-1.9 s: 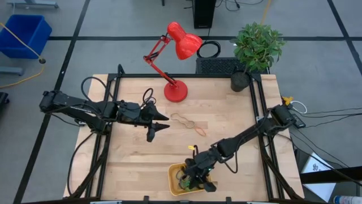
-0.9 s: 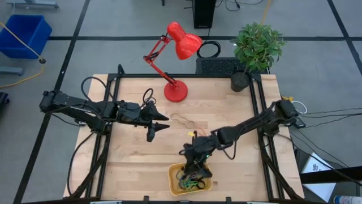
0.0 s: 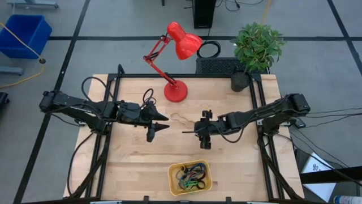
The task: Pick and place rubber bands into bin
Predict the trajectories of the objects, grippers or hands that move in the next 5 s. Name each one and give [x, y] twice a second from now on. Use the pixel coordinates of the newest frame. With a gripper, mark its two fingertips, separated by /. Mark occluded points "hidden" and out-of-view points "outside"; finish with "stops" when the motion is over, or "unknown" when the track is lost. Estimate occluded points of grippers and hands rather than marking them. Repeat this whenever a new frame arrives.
orange rubber band: hidden hidden [200, 131] [197, 127] [194, 124] [191, 123] [193, 143] [194, 167] [196, 176] [198, 182] [199, 182]
robot's right gripper: [195, 135]/[196, 127] [201, 128]/[203, 123] [200, 130]/[202, 126] [201, 131]/[202, 129] [196, 126]/[196, 126] [192, 110]/[192, 110] [192, 134]/[192, 134] [196, 168]/[196, 168] [196, 175]/[196, 175] [196, 176]/[196, 175] [197, 175]/[196, 167]

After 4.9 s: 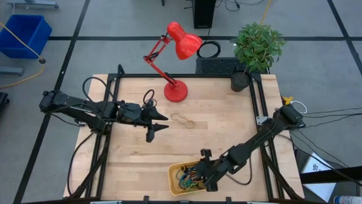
beige rubber band: [183, 120] [183, 120] [183, 120] [183, 120] [183, 120] [183, 120] [178, 112] [172, 103] [174, 128] [177, 167] [197, 180]
robot's left gripper: [169, 120]/[169, 126] [169, 119]/[169, 126] [174, 115]/[174, 122] [174, 114]/[174, 120] [173, 116]/[173, 122] [173, 120]/[173, 120] [174, 116]/[174, 116] [169, 100]/[169, 101] [164, 113]/[164, 113] [178, 155]/[178, 155] [195, 178]/[195, 179]
robot's right gripper: [197, 177]/[196, 170] [203, 156]/[203, 148] [206, 142]/[206, 135] [204, 136]/[205, 129] [205, 136]/[206, 129] [205, 136]/[206, 129] [205, 136]/[206, 129] [205, 135]/[205, 129] [204, 134]/[205, 127] [206, 135]/[207, 129] [207, 139]/[207, 133]

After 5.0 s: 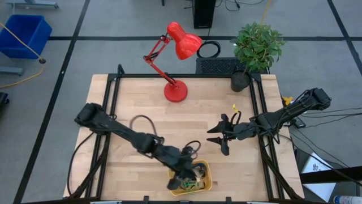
beige rubber band: [199, 181] [190, 182] [187, 181] stops
robot's left gripper: [196, 178]/[196, 179] [191, 173]/[191, 173] [184, 172]/[184, 172] [184, 169]/[184, 174] [180, 154]/[178, 161] [161, 122]/[159, 129] [143, 113]/[141, 120] [138, 111]/[137, 116] [140, 114]/[140, 120] stops
robot's right gripper: [207, 139]/[207, 133] [207, 139]/[208, 133] [207, 139]/[208, 132] [207, 139]/[208, 132] [205, 136]/[206, 129] [215, 122]/[215, 115] [224, 117]/[224, 112] [230, 116]/[230, 110] [231, 117]/[231, 111] [230, 119]/[229, 113] [227, 121]/[227, 116]

